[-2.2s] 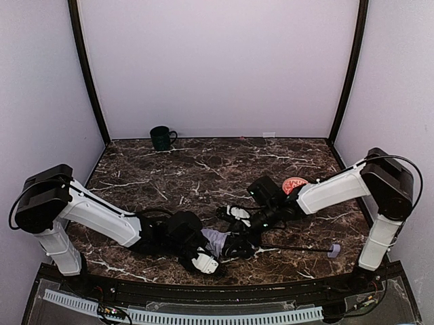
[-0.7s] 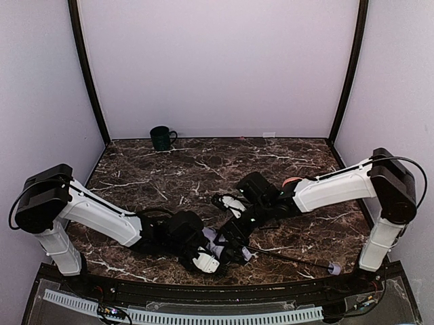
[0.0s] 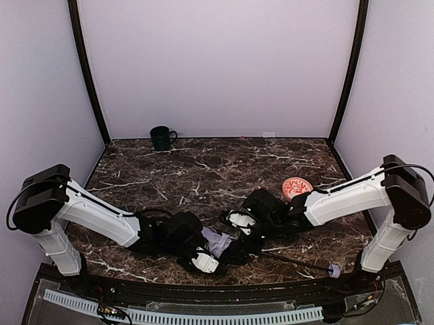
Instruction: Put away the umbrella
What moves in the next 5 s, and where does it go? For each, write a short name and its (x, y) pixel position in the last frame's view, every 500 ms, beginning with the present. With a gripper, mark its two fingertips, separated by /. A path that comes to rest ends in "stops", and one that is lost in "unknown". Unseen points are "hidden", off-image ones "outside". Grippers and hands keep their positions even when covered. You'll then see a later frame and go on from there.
lavender folding umbrella: (243, 249) (238, 243) (239, 238) (241, 230) (242, 222) (242, 220) (241, 220) (245, 217) stops
robot's left gripper: (213, 258)/(213, 258) (209, 255)/(209, 255) (206, 241)/(203, 250) (191, 242)/(190, 253) (190, 224)/(192, 236) (220, 214)/(220, 234) (228, 211)/(229, 221) (218, 199)/(218, 199) (201, 215)/(202, 215) (203, 206)/(203, 206) (209, 239)/(208, 240)
robot's right gripper: (230, 256)/(242, 234) (225, 248)/(230, 240) (229, 243)/(233, 237) (233, 234)/(236, 227) (236, 224)/(238, 217) (234, 223)/(236, 216) (233, 223)/(236, 216) (236, 221)/(239, 214) (237, 218)/(240, 214) (233, 218)/(236, 213) (237, 219)/(240, 217)

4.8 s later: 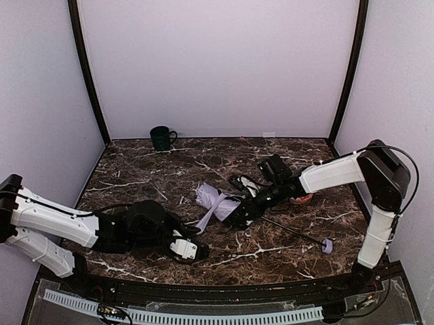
robot's left gripper: (200, 232)/(200, 232) (209, 243)/(209, 243) (213, 243)/(213, 243) (213, 243)/(213, 243) (213, 243)/(213, 243) (213, 243)/(213, 243) (208, 242)/(208, 242) (200, 231)/(197, 251) (191, 207)/(201, 227) (205, 205)/(219, 220) (211, 215)/(211, 216)
robot's right gripper: (234, 216)/(237, 213) (237, 221)/(241, 219) (239, 220)/(251, 213) (239, 214)/(251, 197) (231, 224)/(229, 198) (227, 227)/(224, 201) (226, 221)/(225, 209) (225, 218)/(225, 207) (227, 210)/(229, 199) stops

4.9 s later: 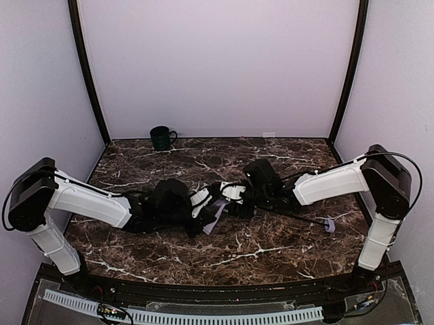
lavender folding umbrella: (242, 206) (235, 207) (234, 213) (234, 216) (234, 216) (237, 199) (240, 185) (242, 184) (244, 182) (246, 188) (246, 200)
robot's left gripper: (215, 218)/(215, 218) (202, 200)/(202, 200) (198, 233)/(198, 233) (197, 236)/(197, 236) (196, 236)/(196, 236) (197, 221)/(197, 221) (200, 196)/(200, 196) (202, 188)/(202, 188) (213, 186)/(213, 186) (219, 202)/(219, 202) (213, 221)/(213, 221)
robot's right gripper: (226, 206)/(228, 196) (215, 208)/(218, 199) (216, 219)/(224, 204) (221, 218)/(228, 198) (221, 230)/(224, 212) (225, 217)/(228, 212) (223, 183)/(227, 181) (230, 182)/(232, 179) (228, 185)/(230, 181) (235, 197)/(238, 194) (235, 209)/(242, 206)

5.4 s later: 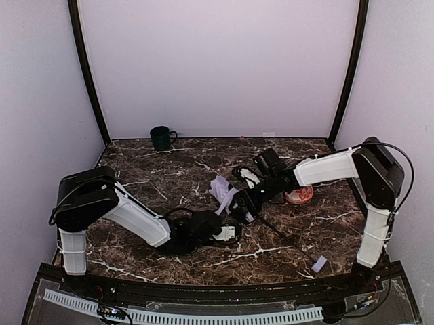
lavender folding umbrella: (247, 209) (247, 209) (246, 210) (244, 205) (242, 198) (239, 189) (237, 184) (232, 172) (233, 174) (237, 207) (237, 209)
robot's left gripper: (212, 220)/(212, 220) (211, 220)/(211, 220) (211, 220)/(211, 220) (205, 214)/(208, 231) (200, 199)/(207, 211) (207, 202)/(213, 216) (202, 201)/(203, 221) (210, 200)/(209, 215) (210, 208)/(210, 209) (197, 219)/(197, 219) (199, 223)/(199, 223)
robot's right gripper: (230, 208)/(246, 201) (224, 185)/(242, 177) (221, 207)/(239, 200) (225, 206)/(232, 202) (222, 203)/(227, 198) (217, 190)/(220, 185) (219, 186)/(221, 178) (217, 175)/(218, 166) (217, 176)/(219, 167) (217, 204)/(224, 201) (216, 201)/(231, 193)

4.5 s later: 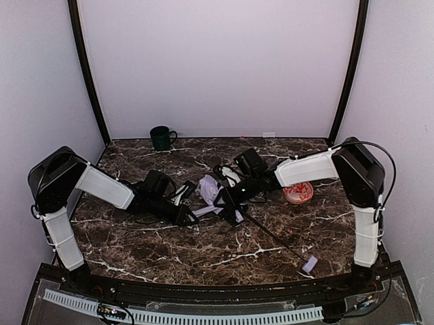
lavender folding umbrella: (237, 209) (237, 209) (237, 209) (237, 207) (240, 201) (231, 167) (222, 185) (216, 221) (212, 232) (210, 231) (207, 229)
robot's left gripper: (197, 221)/(197, 221) (199, 223)/(199, 223) (199, 223)/(199, 223) (197, 224)/(197, 224) (197, 220)/(197, 220) (196, 190)/(196, 191) (206, 172)/(206, 172) (207, 202)/(207, 202) (201, 220)/(201, 221) (192, 217)/(192, 218) (193, 222)/(193, 222)
robot's right gripper: (216, 203)/(223, 200) (216, 199)/(231, 191) (217, 198)/(236, 183) (223, 212)/(236, 202) (228, 203)/(232, 201) (221, 174)/(222, 171) (219, 205)/(217, 197) (217, 235)/(215, 227) (211, 235)/(209, 228) (207, 229)/(205, 223) (204, 229)/(202, 223)

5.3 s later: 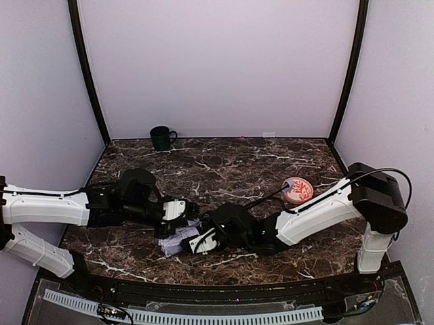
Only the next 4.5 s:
lavender folding umbrella: (205, 227) (208, 230) (210, 228) (213, 223) (217, 220) (218, 220) (218, 221) (218, 224) (217, 227) (217, 229)
red and white patterned bowl: (298, 190) (282, 188) (283, 186) (287, 185) (291, 184) (301, 184) (304, 184) (304, 187) (302, 191) (300, 196)
robot's left gripper: (196, 225)/(196, 225) (199, 236)/(199, 236) (209, 230)/(208, 234) (210, 226)/(209, 233) (209, 207)/(213, 222) (206, 214)/(213, 225) (207, 216)/(213, 227) (209, 222)/(215, 233) (208, 224)/(214, 235) (204, 223)/(209, 235)
robot's right gripper: (203, 227)/(201, 221) (206, 233)/(204, 227) (208, 230)/(206, 224) (210, 227)/(209, 222) (216, 221)/(215, 216) (216, 221)/(215, 215) (216, 226)/(213, 209) (219, 235)/(213, 207) (234, 252)/(226, 223) (239, 234)/(237, 208)

